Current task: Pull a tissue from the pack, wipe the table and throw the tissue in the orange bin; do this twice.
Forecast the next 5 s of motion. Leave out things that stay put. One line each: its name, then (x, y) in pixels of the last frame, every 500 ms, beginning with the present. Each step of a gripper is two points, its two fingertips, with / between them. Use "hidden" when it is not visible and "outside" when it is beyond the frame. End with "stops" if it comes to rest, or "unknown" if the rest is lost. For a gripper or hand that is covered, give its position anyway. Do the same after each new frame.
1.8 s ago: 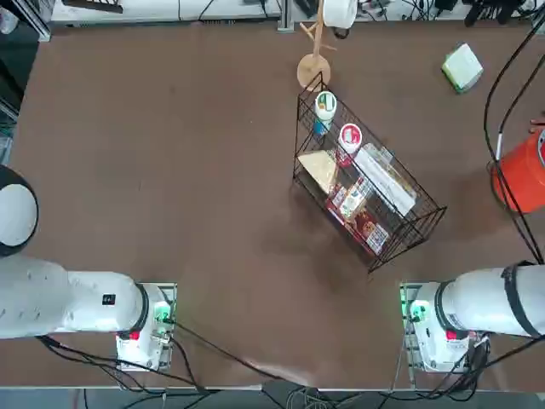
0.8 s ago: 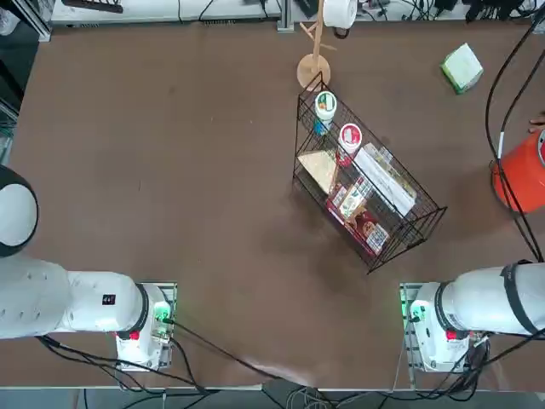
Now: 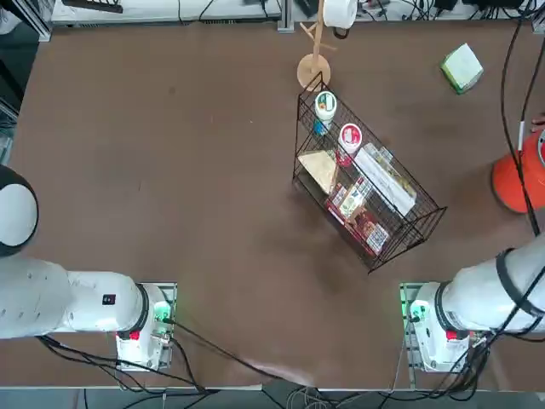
black robot gripper: outside outside (475, 26)/(478, 28) (466, 40)/(469, 42) (462, 49)/(465, 52) (459, 48)/(462, 51) stops

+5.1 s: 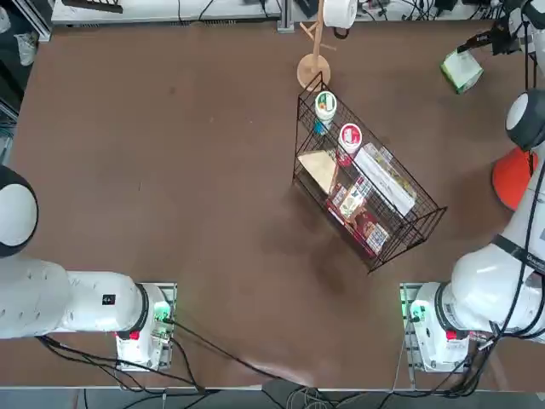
white tissue: (463, 66) (465, 64) (469, 56) (481, 47) (483, 40) (485, 33) (477, 34) (465, 37) (447, 43) (426, 57) (410, 83)
black robot gripper: (456, 49)/(459, 53) (458, 45)/(461, 49) (462, 36)/(464, 39) (476, 23)/(479, 26) outside outside outside outside (436, 7)/(439, 9) (425, 19)/(428, 22) (410, 47)/(414, 50)

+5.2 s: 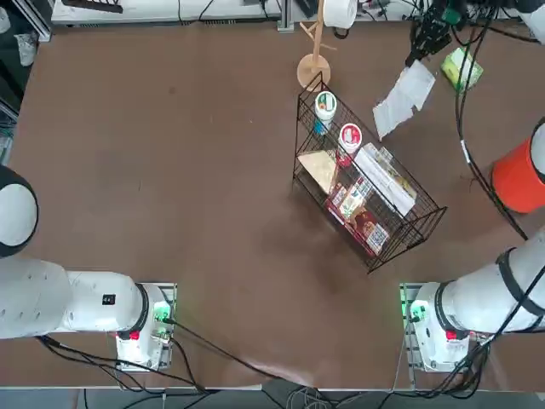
white tissue: (404, 98) (400, 108) (396, 117) (392, 125) (388, 129) (387, 131) stops
black robot gripper: (406, 63)/(410, 66) (401, 76)/(405, 78) (396, 88)/(400, 91) (391, 100)/(394, 102) (385, 107)/(388, 108) (382, 110)/(386, 112) (380, 111)/(385, 113) (376, 116)/(385, 118) (373, 117)/(386, 120) (370, 118)/(384, 122) (366, 119)/(384, 123)

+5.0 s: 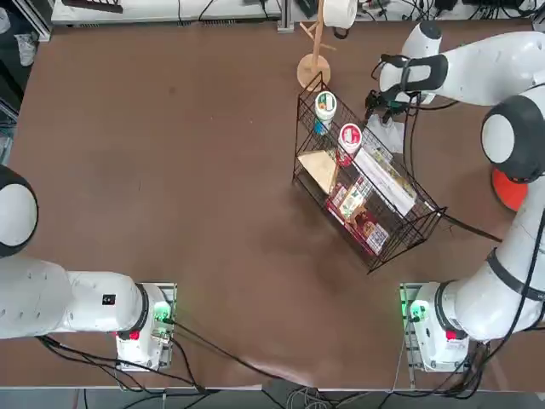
white tissue: (387, 134) (387, 134) (387, 134) (387, 134) (387, 135) (390, 138) (395, 145) (395, 149) (388, 149) (393, 138) (406, 128)
black robot gripper: (366, 119)/(384, 123) (366, 123)/(385, 124) (368, 123)/(382, 125) (370, 124)/(379, 125) (371, 124)/(376, 125) (380, 128)/(384, 130) (392, 135)/(396, 137) (393, 142)/(398, 143) (387, 147)/(391, 149) (392, 130)/(396, 133) (406, 115)/(410, 117)

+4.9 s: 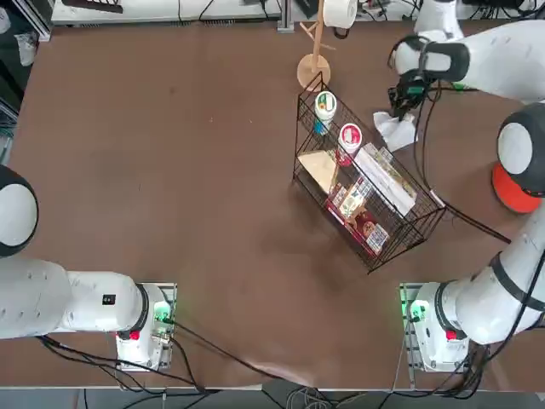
white tissue: (396, 130) (436, 119) (478, 108) (504, 113) (524, 123) (543, 133) (543, 138) hidden hidden hidden hidden
black robot gripper: (396, 118)/(400, 120) (434, 106)/(438, 108) (475, 97)/(479, 98) outside outside outside outside outside outside (539, 98)/(542, 101) (507, 74)/(511, 76)

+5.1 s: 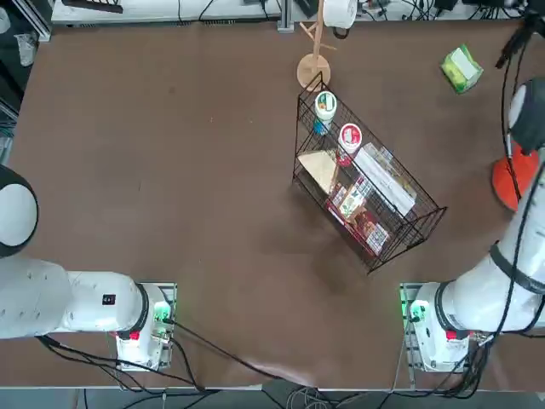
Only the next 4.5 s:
white tissue: (463, 64) (463, 64) (463, 64) (463, 64) (465, 63) (468, 61) (475, 53) (470, 49) (448, 58) (431, 67)
black robot gripper: (496, 66)/(500, 68) (469, 63)/(473, 65) (461, 65)/(464, 68) (458, 69)/(462, 72) (462, 64)/(465, 66) (466, 60)/(469, 63) (474, 47)/(478, 50) (465, 40)/(469, 43) (441, 49)/(444, 51) (425, 60)/(428, 62)

